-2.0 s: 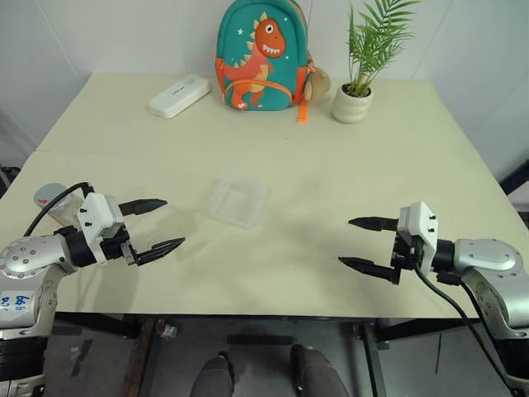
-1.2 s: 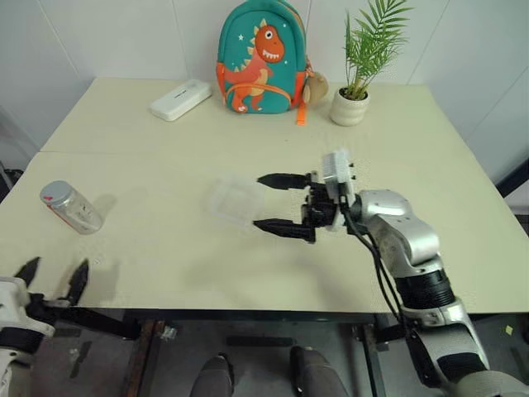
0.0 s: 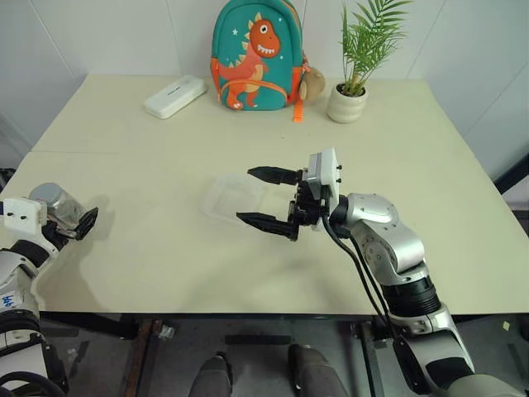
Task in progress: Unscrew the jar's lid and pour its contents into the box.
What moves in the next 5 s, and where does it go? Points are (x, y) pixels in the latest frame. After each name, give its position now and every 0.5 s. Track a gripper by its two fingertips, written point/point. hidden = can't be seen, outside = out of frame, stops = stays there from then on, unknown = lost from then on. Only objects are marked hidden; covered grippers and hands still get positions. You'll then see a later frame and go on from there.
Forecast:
silver jar with red stripe: (68, 211) (69, 210) (125, 194) (195, 198) (198, 196) (200, 193) (201, 193) (200, 191) (204, 209) (208, 209) (208, 207)
gray lid with red mark: (50, 196) (55, 197) (110, 175) (187, 177) (190, 174) (194, 170) (194, 169) (193, 168) (199, 184) stops
left gripper: (56, 197)/(98, 208) (60, 192)/(91, 201) (139, 175)/(155, 191) (212, 184)/(222, 203) (216, 181)/(225, 200) (219, 178)/(228, 198) (220, 178)/(229, 198) (219, 177)/(228, 197) (227, 198)/(233, 218) (231, 198)/(237, 218) (229, 194)/(236, 214)
right gripper: (247, 171)/(236, 214) (259, 172)/(245, 212) (265, 160)/(249, 196) (236, 158)/(216, 189) (226, 156)/(204, 188) (216, 154)/(193, 188) (211, 155)/(188, 187) (204, 158)/(187, 184) (215, 175)/(207, 199) (207, 162)/(196, 201) (198, 156)/(182, 193)

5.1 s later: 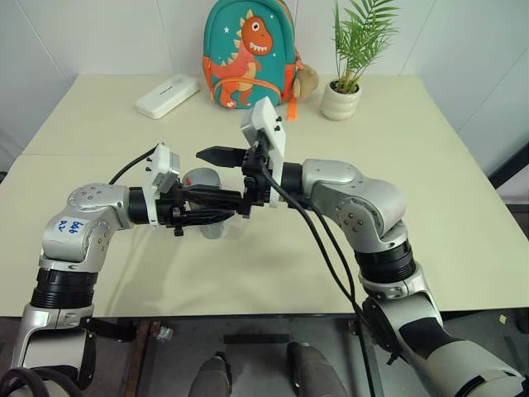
silver jar with red stripe: (207, 206) (207, 205) (208, 203) (217, 217) (212, 215) (207, 213) stops
gray lid with red mark: (202, 183) (202, 182) (203, 180) (214, 194) (207, 192) (204, 191) (208, 189) stops
left gripper: (229, 194)/(236, 213) (229, 192)/(236, 212) (229, 190)/(236, 210) (240, 210)/(244, 232) (235, 206)/(238, 228) (230, 203)/(235, 223) (233, 201)/(239, 222) stops
right gripper: (196, 155)/(179, 191) (203, 158)/(184, 192) (199, 162)/(185, 186) (208, 176)/(207, 208) (212, 178)/(211, 216) (217, 165)/(212, 205) (195, 165)/(182, 202) (214, 161)/(202, 195) (253, 156)/(244, 188) (198, 160)/(187, 198) (218, 161)/(208, 196)

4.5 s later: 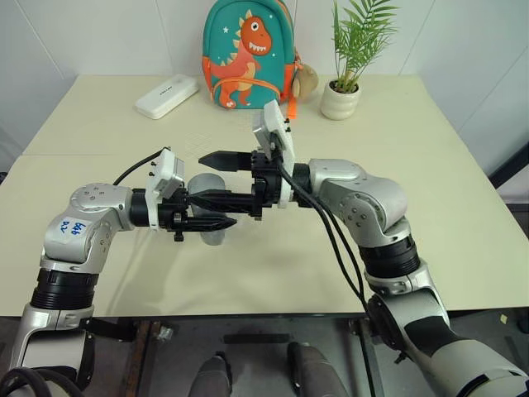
right gripper: (198, 160)/(187, 198) (218, 161)/(208, 196) (237, 161)/(229, 194) (244, 162)/(237, 194) (201, 166)/(188, 203) (200, 157)/(186, 194) (202, 159)/(190, 197) (201, 161)/(191, 200) (197, 164)/(188, 202) (198, 162)/(189, 199) (199, 160)/(189, 196)

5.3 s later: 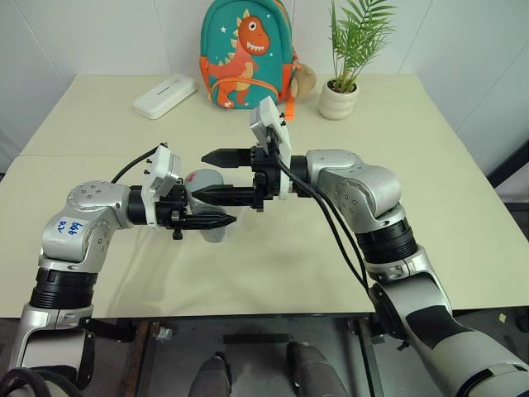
silver jar with red stripe: (209, 208) (209, 208) (208, 208) (204, 208) (200, 207) (195, 195) (196, 171) (191, 160) (179, 138) (197, 137) (183, 132)
gray lid with red mark: (204, 184) (204, 184) (214, 180) (268, 161) (315, 180) (329, 208) (328, 216) hidden hidden hidden hidden
left gripper: (232, 198)/(237, 218) (232, 198)/(237, 219) (232, 199)/(236, 219) (230, 200)/(233, 220) (226, 199)/(229, 219) (220, 185)/(224, 205) (213, 162)/(222, 180) (198, 152)/(211, 168) (181, 130)/(201, 146) (207, 141)/(218, 126) (194, 135)/(198, 117)
right gripper: (201, 159)/(191, 194) (198, 162)/(191, 196) (207, 164)/(200, 190) (266, 146)/(254, 170) (316, 167)/(301, 184) (332, 180)/(313, 198) (297, 183)/(282, 213) (273, 188)/(257, 219) (274, 188)/(255, 217) (277, 192)/(259, 218) (275, 195)/(257, 221)

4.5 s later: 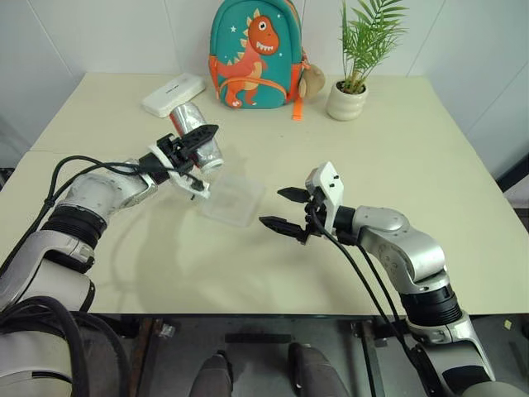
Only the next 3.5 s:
silver jar with red stripe: (197, 137) (183, 132) (168, 128) (128, 158) (105, 182) stops
left gripper: (207, 141)/(218, 126) (194, 135)/(198, 117) (181, 128)/(178, 108) (126, 150)/(139, 144) (95, 171)/(125, 176) (91, 194)/(127, 202) (96, 205)/(130, 228) (143, 215)/(161, 254)
right gripper: (277, 192)/(259, 218) (275, 195)/(257, 221) (273, 197)/(255, 224) (271, 197)/(254, 225) (270, 197)/(253, 225) (274, 185)/(255, 216) (296, 179)/(280, 216) (335, 192)/(331, 236)

